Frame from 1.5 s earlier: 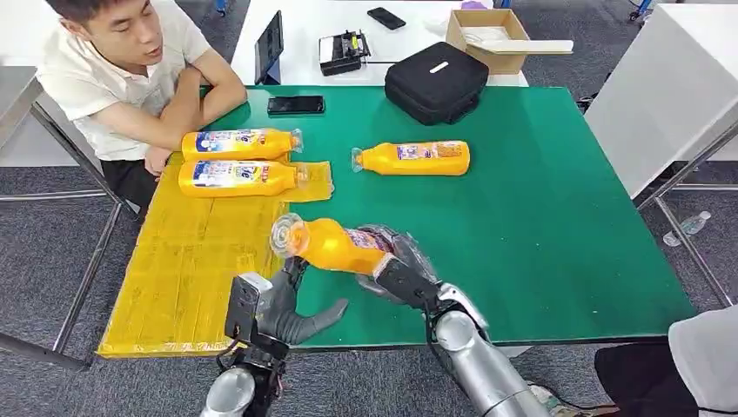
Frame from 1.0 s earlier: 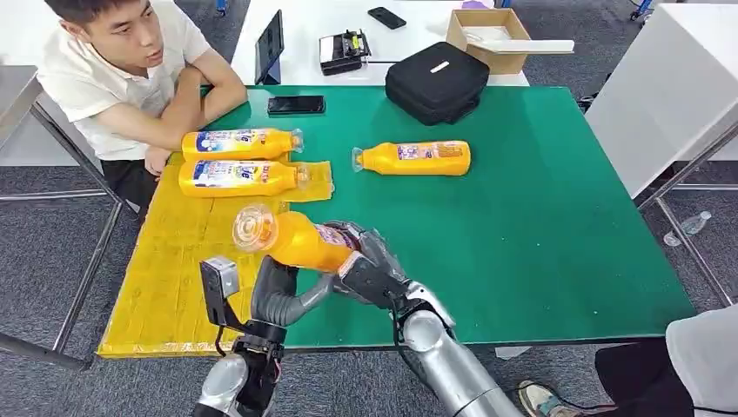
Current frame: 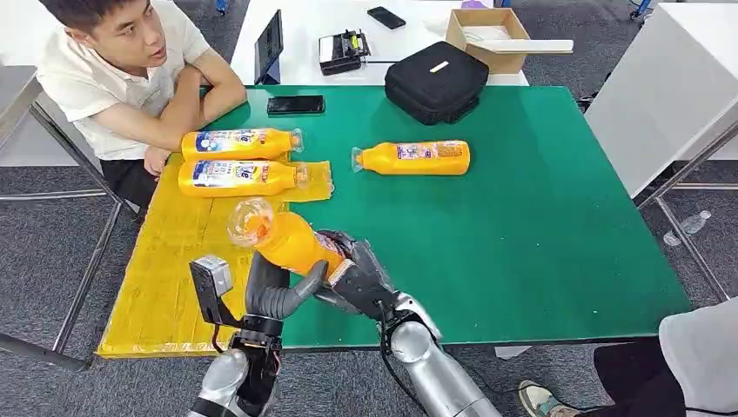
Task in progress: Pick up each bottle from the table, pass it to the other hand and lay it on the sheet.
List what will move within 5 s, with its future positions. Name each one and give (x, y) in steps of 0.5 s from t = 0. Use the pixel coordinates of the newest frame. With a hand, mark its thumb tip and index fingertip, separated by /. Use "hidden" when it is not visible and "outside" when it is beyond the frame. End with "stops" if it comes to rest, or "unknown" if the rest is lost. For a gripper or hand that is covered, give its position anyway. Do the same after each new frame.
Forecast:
orange detergent bottle: (291, 243) (277, 244) (264, 245) (251, 245) (259, 262) stops
orange detergent bottle: (414, 158) (414, 158) (414, 158) (414, 158) (414, 158) (414, 158) (414, 158) (414, 158) (414, 158) (428, 179) (450, 225)
left robot hand: (323, 263)/(284, 221) (306, 266)/(280, 220) (289, 270)/(277, 219) (272, 274)/(273, 218) (278, 283)/(281, 234) (283, 283)/(291, 234) (290, 279)/(305, 233) (306, 272)/(302, 215) (324, 271)/(295, 198) (334, 282)/(301, 204) (341, 286)/(312, 207)
right robot hand: (316, 291)/(319, 233) (348, 297)/(356, 232) (381, 303)/(392, 232) (413, 309)/(428, 232) (410, 300)/(423, 225) (408, 295)/(419, 222) (407, 295)/(418, 223) (421, 294)/(441, 221) (449, 284)/(471, 215) (466, 273)/(479, 213) (457, 270)/(468, 214)
human hand on the right: (179, 75)/(194, 65) (179, 75)/(194, 65) (179, 75)/(194, 65) (179, 75)/(194, 65) (179, 76)/(194, 65) (181, 77)/(195, 67) (182, 78)/(196, 67) (186, 67)/(202, 67) (259, 95)/(274, 102) (378, 177)/(388, 178) (401, 223)/(404, 229)

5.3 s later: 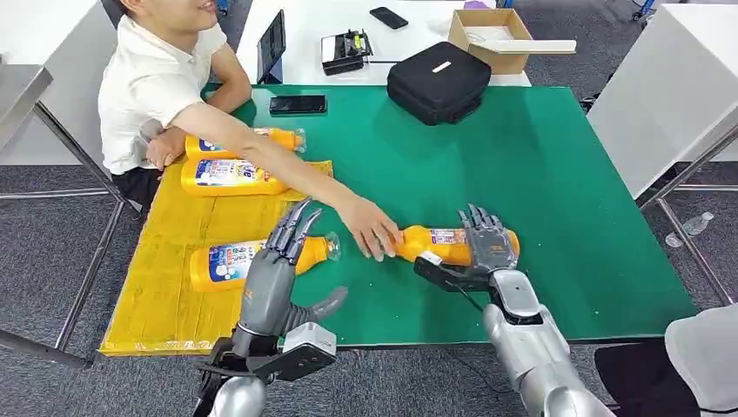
orange detergent bottle: (262, 259) (246, 240) (237, 226) stops
orange detergent bottle: (453, 245) (450, 242) (451, 239) (449, 239) (432, 241) (402, 239) (364, 235) (326, 230) (313, 235) (306, 241) (300, 242)
left robot hand: (345, 289)/(321, 210) (348, 291)/(324, 212) (350, 293)/(326, 213) (350, 297)/(324, 219) (345, 304)/(318, 237) (339, 300)/(311, 241) (334, 288)/(302, 237) (329, 276)/(293, 232) (322, 266)/(296, 224) (315, 256)/(301, 216) (314, 252)/(302, 209)
right robot hand: (450, 264)/(460, 211) (448, 259)/(457, 208) (458, 258)/(464, 213) (467, 263)/(471, 224) (453, 269)/(455, 225) (424, 271)/(426, 223) (385, 269)/(388, 217) (347, 268)/(350, 212) (333, 273)/(337, 217) (325, 280)/(330, 225) (328, 278)/(339, 219)
human hand on the right: (400, 238)/(393, 255) (308, 227)/(297, 246) (228, 162)/(223, 180) (188, 76)/(197, 84) (183, 74)/(195, 69) (181, 73)/(193, 63) stops

